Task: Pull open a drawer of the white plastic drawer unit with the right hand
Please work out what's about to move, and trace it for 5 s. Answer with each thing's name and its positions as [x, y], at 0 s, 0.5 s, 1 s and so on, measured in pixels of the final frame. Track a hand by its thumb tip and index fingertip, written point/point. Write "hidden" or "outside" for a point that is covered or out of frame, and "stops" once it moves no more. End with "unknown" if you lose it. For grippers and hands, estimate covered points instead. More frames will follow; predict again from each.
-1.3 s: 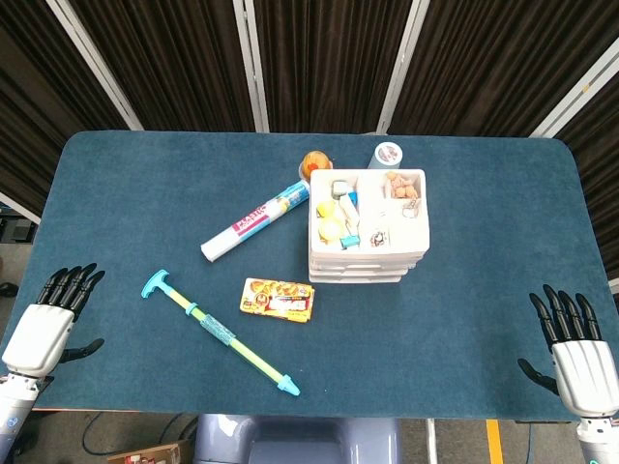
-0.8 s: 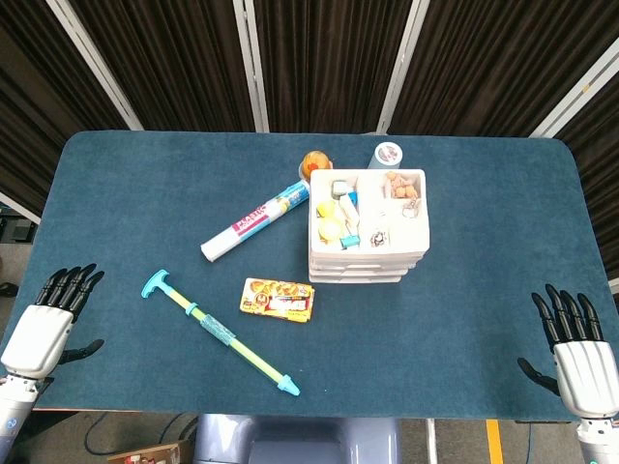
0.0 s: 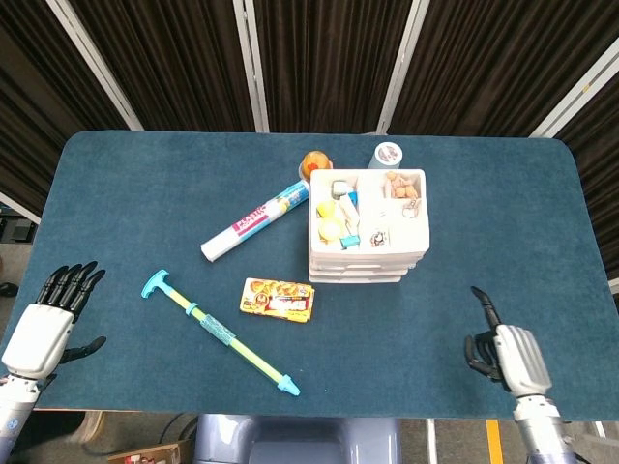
clear plastic drawer: [366, 233] [366, 233] [366, 233] [366, 233] [366, 233] [366, 236] [366, 241] [367, 246] stops
right robot hand: [468, 337]/[472, 287] [411, 316]/[415, 272] [374, 307]/[381, 266] [364, 303]/[371, 264] [356, 296]/[354, 265] [353, 292]/[347, 270] [353, 306]/[351, 278] [352, 322]/[357, 285] [356, 334]/[365, 290] [363, 330]/[368, 281] [375, 312]/[376, 268]

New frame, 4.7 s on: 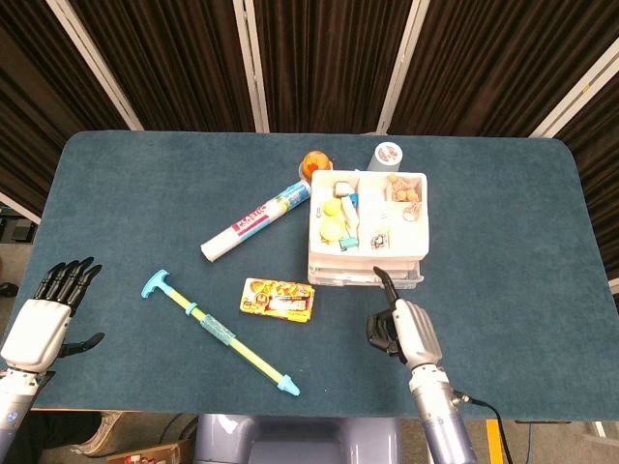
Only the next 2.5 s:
clear plastic drawer: [367, 246] [367, 246] [365, 263] [364, 273] [364, 280] [365, 279]
right robot hand: [370, 316]/[374, 268] [378, 308]/[377, 268] [380, 303]/[368, 297] [379, 313]/[367, 308] [376, 324]/[365, 316] [369, 334]/[365, 314]

